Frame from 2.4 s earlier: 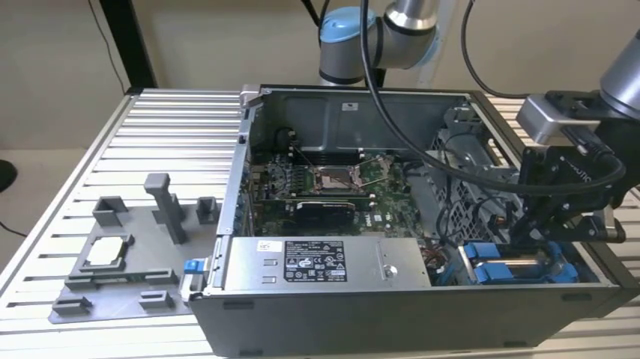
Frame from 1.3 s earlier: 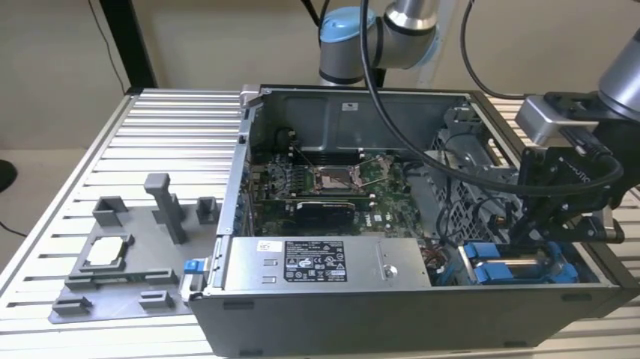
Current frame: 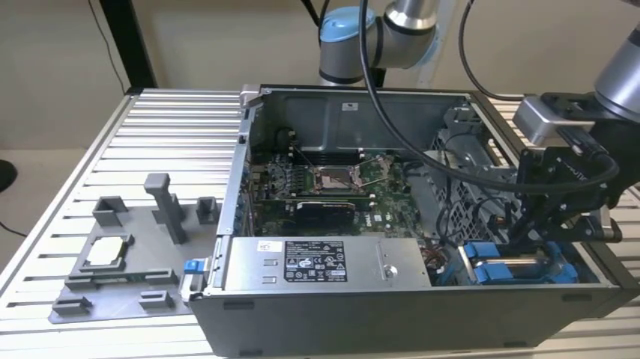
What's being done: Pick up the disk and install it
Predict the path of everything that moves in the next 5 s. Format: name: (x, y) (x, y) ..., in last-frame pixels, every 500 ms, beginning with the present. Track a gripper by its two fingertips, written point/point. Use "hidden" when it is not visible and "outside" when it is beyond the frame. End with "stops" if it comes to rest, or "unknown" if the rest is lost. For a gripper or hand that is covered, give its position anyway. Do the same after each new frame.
gripper: (518, 240)/(518, 240) (518, 241)/(518, 241) (521, 236)/(521, 236) (521, 236)/(521, 236) (521, 236)/(521, 236) (521, 236)/(521, 236) (521, 236)/(521, 236) (511, 203)/(548, 261) stops

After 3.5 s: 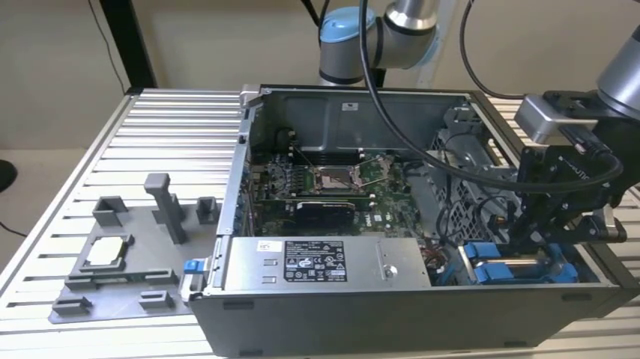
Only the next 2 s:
gripper: (511, 203)/(548, 261) (511, 203)/(548, 261) (511, 203)/(548, 261) (511, 203)/(548, 261) (521, 236)/(521, 236)

